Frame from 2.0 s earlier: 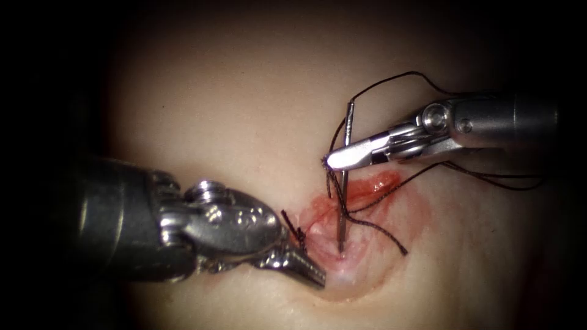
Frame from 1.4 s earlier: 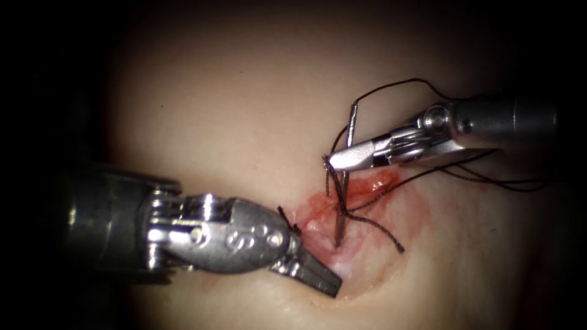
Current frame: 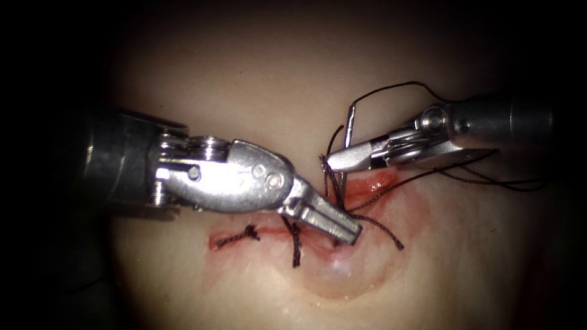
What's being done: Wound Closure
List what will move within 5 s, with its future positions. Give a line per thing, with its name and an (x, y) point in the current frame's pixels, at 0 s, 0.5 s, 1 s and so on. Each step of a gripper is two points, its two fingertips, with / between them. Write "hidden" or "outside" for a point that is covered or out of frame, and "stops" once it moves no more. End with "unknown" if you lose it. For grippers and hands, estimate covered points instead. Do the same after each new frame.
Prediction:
curved metal suture needle: (344, 183) (343, 184) (343, 185) (344, 187) (344, 188) (344, 188) (344, 191) (347, 195) (343, 196) (330, 194) (327, 199)
long black suture thread: (449, 154) (449, 155) (449, 156) (449, 157) (449, 158) (449, 158) (449, 159) (449, 163) (447, 164) (440, 163) (437, 163)
short black thread scrap: (351, 211) (350, 212) (350, 213) (351, 215) (349, 216) (349, 216) (349, 218) (346, 219) (341, 220) (338, 220) (339, 224)
left gripper: (359, 230)/(352, 242) (356, 287)/(349, 299) (366, 272)/(337, 309) (363, 280)/(356, 292) (363, 278)/(349, 297) (361, 280)/(347, 303) (362, 282)/(347, 304) (358, 286)/(341, 308) (357, 290)/(339, 311) (359, 294)/(342, 315) (360, 295)/(343, 318)
right gripper: (327, 162)/(327, 167) (326, 164)/(327, 169) (326, 166)/(327, 170) (327, 168)/(328, 172) (327, 169)/(328, 173) (327, 169)/(328, 173) (328, 172)/(329, 177) (334, 178)/(334, 183) (331, 178)/(332, 185) (317, 174)/(315, 181) (312, 178)/(309, 185)

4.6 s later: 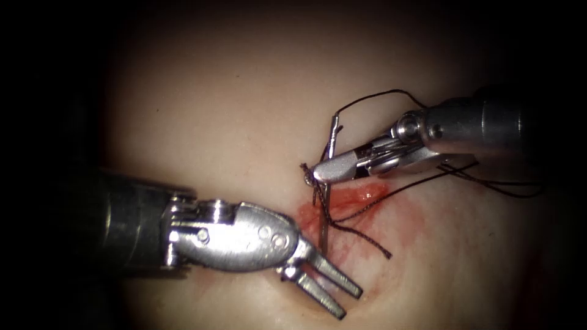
curved metal suture needle: (327, 193) (327, 200) (326, 207) (326, 213) (326, 219) (327, 219) (330, 217) (329, 217) (327, 217) (324, 218) (328, 236)
long black suture thread: (438, 162) (437, 163) (435, 163) (433, 164) (431, 166) (433, 165) (435, 164) (434, 164) (432, 164) (430, 163) (430, 177)
short black thread scrap: (338, 220) (339, 225) (340, 230) (342, 235) (345, 239) (346, 240) (346, 240) (346, 238) (346, 236) (347, 234) (353, 227)
left gripper: (360, 294)/(343, 316) (360, 296)/(343, 318) (360, 297)/(342, 320) (362, 300)/(343, 322) (365, 304)/(346, 326) (365, 307)/(345, 329) (364, 307)/(343, 329) (354, 293)/(328, 324) (343, 275)/(311, 316) (332, 257)/(294, 309) (313, 280)/(289, 313)
right gripper: (314, 173)/(311, 181) (312, 179)/(309, 187) (309, 185)/(307, 193) (308, 190)/(305, 198) (307, 196)/(305, 203) (309, 196)/(307, 204) (312, 195)/(311, 203) (310, 195)/(309, 203) (307, 195)/(306, 204) (304, 196)/(302, 204) (305, 219)/(303, 228)

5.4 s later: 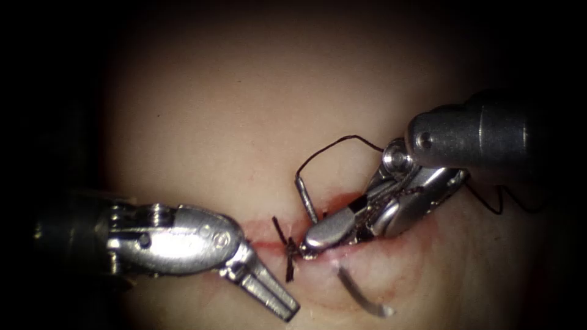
curved metal suture needle: (333, 254) (333, 247) (334, 240) (330, 225) (330, 218) (346, 193) (305, 128) (220, 69) (177, 50) (154, 48) (101, 28)
long black suture thread: (431, 191) (435, 196) (439, 201) (443, 203) (445, 204) (437, 197) (415, 172) (387, 159) (379, 167) (360, 204) (360, 142)
short black thread scrap: (360, 220) (361, 213) (363, 205) (367, 196) (370, 192) (360, 212) (369, 215) (380, 210) (371, 204) (355, 193) (351, 177)
left gripper: (296, 307)/(287, 319) (318, 268)/(284, 321) (339, 229)/(281, 322) (375, 200)/(330, 300) (377, 229)/(356, 283) (362, 221)/(355, 240) (322, 118)/(324, 129) outside outside outside outside
right gripper: (306, 242)/(305, 252) (306, 232)/(304, 242) (306, 221)/(304, 232) (309, 206)/(305, 215) (311, 199)/(308, 208) (314, 177)/(298, 165) (330, 120)/(308, 95) (270, 130)/(262, 115) (243, 248)/(242, 240) (346, 325)/(343, 323) outside

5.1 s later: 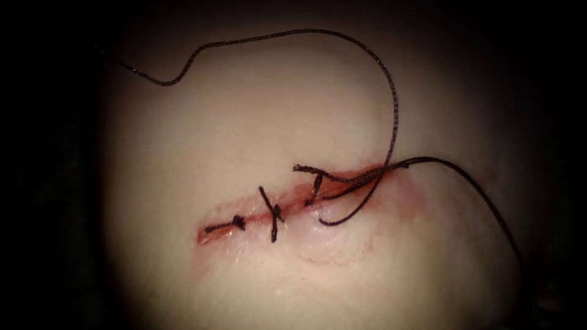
curved metal suture needle: (90, 23) (83, 46) (95, 57) (107, 69) (108, 69) (90, 53) (98, 57) (98, 59) (105, 78) (134, 159) (150, 180)
long black suture thread: (362, 124) (362, 133) (362, 138) (362, 142) (362, 142) (362, 138) (365, 144) (381, 179) (371, 179) (379, 215) (381, 225)
right gripper: outside (451, 209)/(450, 201) (488, 248)/(484, 219) (525, 286)/(518, 237) (439, 237)/(435, 170) (323, 271)/(320, 211) (337, 246)/(337, 237) (506, 318)/(504, 311) outside (447, 189)/(445, 174) (348, 262)/(341, 194)

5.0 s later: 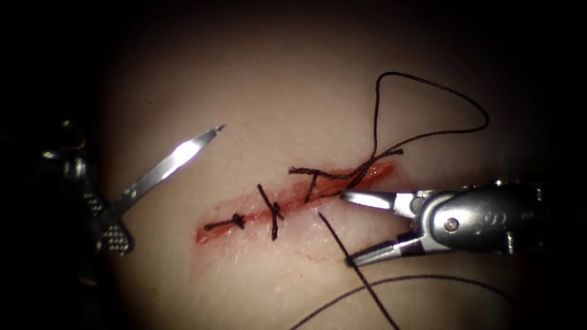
curved metal suture needle: (150, 180) (156, 181) (155, 181) (156, 180) (158, 180) (161, 180) (162, 179) (149, 162) (154, 170) (164, 185) (170, 190)
long black suture thread: (381, 225) (381, 229) (385, 215) (398, 225) (386, 224) (366, 219) (400, 217) (407, 223) (417, 225) (429, 225) (431, 228)
short black thread scrap: (348, 170) (348, 171) (328, 181) (325, 180) (323, 183) stops
left gripper: (126, 248)/(116, 253) (134, 247)/(125, 252) (132, 247)/(123, 252) (133, 247)/(124, 253) (135, 248)/(126, 253) (139, 249)/(130, 254) (141, 246)/(132, 252) (132, 225)/(123, 231) (139, 229)/(129, 234) (149, 238)/(140, 244) (155, 243)/(146, 248)
right gripper: (348, 262)/(341, 194) (311, 248)/(310, 237) (520, 239)/(520, 229) (550, 176)/(548, 167) (555, 129)/(553, 120) (553, 116)/(550, 107) outside outside outside (371, 60)/(378, 42) (354, 87)/(361, 73)

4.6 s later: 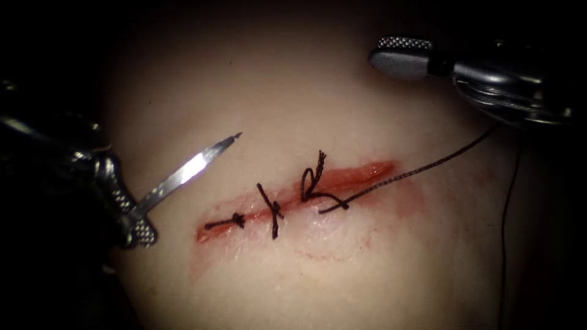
curved metal suture needle: (166, 188) (171, 191) (176, 193) (181, 196) (181, 196) (183, 199) (184, 200) stops
long black suture thread: (431, 225) (431, 229) (431, 234) (431, 238) (433, 235) (435, 232) (436, 231) (431, 236) (431, 242) (431, 248) (426, 233)
short black thread scrap: (320, 185) (320, 185) (320, 185) (320, 185) (340, 168) (308, 96) (291, 62) stops
left gripper: (151, 240)/(142, 246) (157, 243)/(147, 249) (162, 246)/(153, 252) (167, 249)/(158, 255) (167, 249)/(158, 255) (169, 252)/(160, 257) (171, 253)/(161, 258) (172, 254)/(162, 259) stops
right gripper: (371, 60)/(378, 42) (350, 94)/(356, 81) (330, 128)/(334, 120) (310, 162)/(313, 159) (312, 138)/(314, 140) (318, 58)/(330, 53) (336, 44)/(352, 26) (336, 149)/(340, 140) (312, 166)/(315, 158) (287, 184)/(289, 177) (275, 155)/(279, 148)

